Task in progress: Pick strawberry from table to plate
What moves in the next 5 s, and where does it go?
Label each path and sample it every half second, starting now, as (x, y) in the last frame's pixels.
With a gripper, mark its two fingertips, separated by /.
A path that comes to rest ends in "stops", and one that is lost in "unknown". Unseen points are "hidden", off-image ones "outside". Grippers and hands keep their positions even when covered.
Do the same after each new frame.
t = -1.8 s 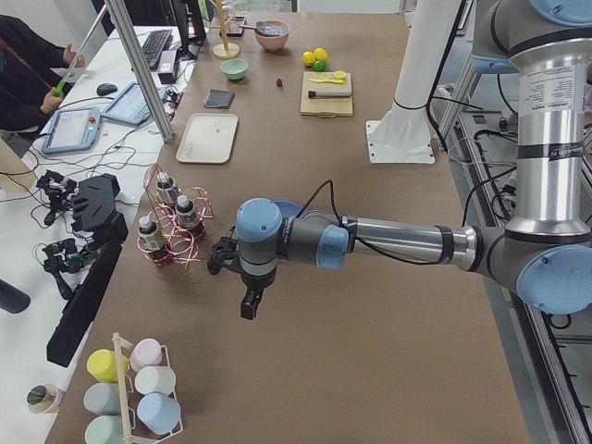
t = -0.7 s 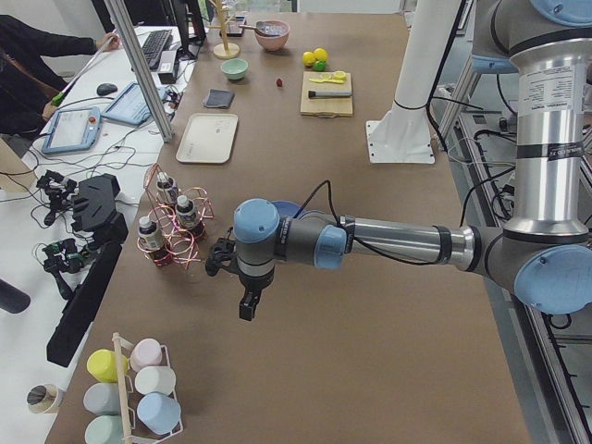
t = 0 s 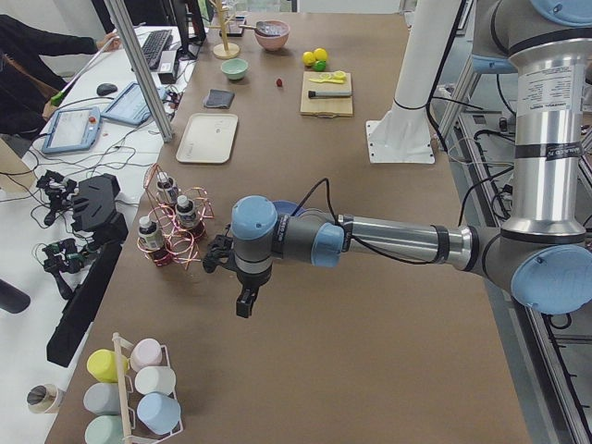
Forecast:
robot's left gripper: (247, 312)/(260, 282) (241, 305)/(255, 275) (244, 313)/(257, 282) (245, 315)/(258, 284) (237, 310)/(252, 280) (236, 309)/(251, 280) (238, 294)/(253, 265) (250, 261)/(260, 234) (261, 258)/(270, 234) (271, 264)/(280, 241) (275, 260)/(279, 249)
robot's right gripper: (290, 3)/outside (290, 4)/outside (289, 3)/outside (287, 1)/outside (287, 1)/outside outside outside (284, 0)/outside (282, 10)/(286, 4) (279, 19)/(284, 12) (278, 20)/(283, 14)

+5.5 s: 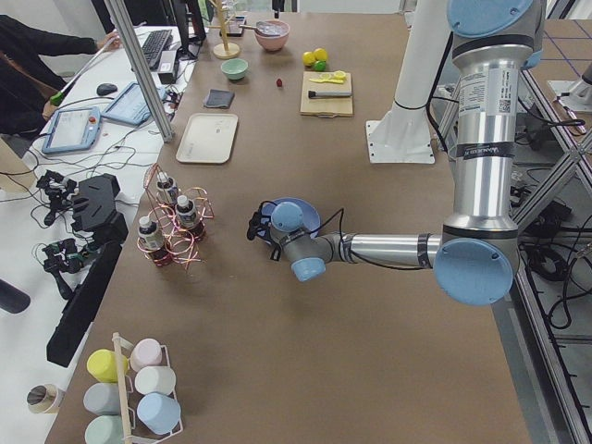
blue plate: (289, 223) (281, 173) (288, 155) (298, 140) (305, 128) (305, 129) (305, 128) (304, 129) (304, 132) stops
red strawberry: (279, 82) (279, 82) (279, 82) (279, 82) (279, 82) (279, 82) (279, 82) (279, 82) (278, 80) (278, 79) (292, 96)
robot's left gripper: (278, 247)/(278, 246) (272, 200)/(273, 199) (279, 157)/(279, 156) (298, 141)/(298, 141) (303, 144)/(304, 143) (303, 146)/(303, 145) (304, 145)/(304, 144) (302, 146)/(302, 145) (297, 152)/(298, 136) (277, 163)/(285, 145) (255, 179)/(266, 163)
robot's right gripper: (278, 20)/(283, 14) (278, 24)/(283, 18) (277, 42)/(281, 35) (276, 59)/(280, 51) (275, 76)/(280, 68) (277, 85)/(282, 75) (280, 87)/(284, 79) (281, 86)/(282, 83) (278, 81)/(280, 78) (276, 79)/(278, 76) (292, 100)/(294, 97)

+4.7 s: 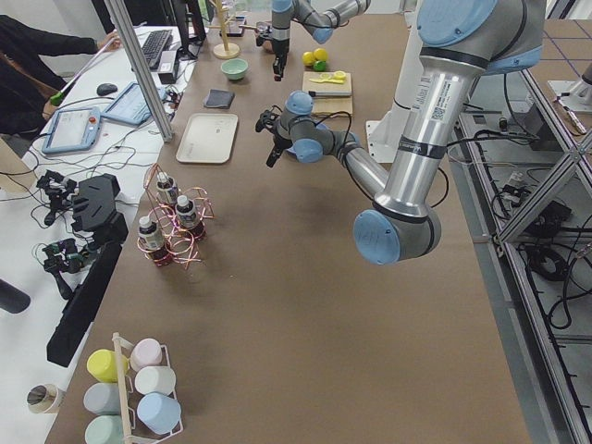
red strawberry: (278, 79) (299, 104) (304, 117) (306, 128) (307, 136) stops
robot's left gripper: (270, 167)/(280, 151) (250, 186)/(261, 168) (247, 218)/(258, 198) (249, 243)/(260, 222) (248, 249)/(260, 227) (248, 249)/(259, 226) (243, 259)/(256, 235) (233, 277)/(251, 252) (243, 302)/(260, 273) (247, 309)/(263, 280) (247, 309)/(262, 280)
robot's right gripper: (279, 83)/(281, 80) (301, 109)/(302, 105) (310, 127)/(311, 122) (306, 136)/(307, 132) (308, 140)/(309, 135) (305, 138)/(308, 127) (295, 105)/(299, 94) (286, 57)/(286, 45) (290, 21)/(289, 12) (295, 8)/outside (296, 5)/outside

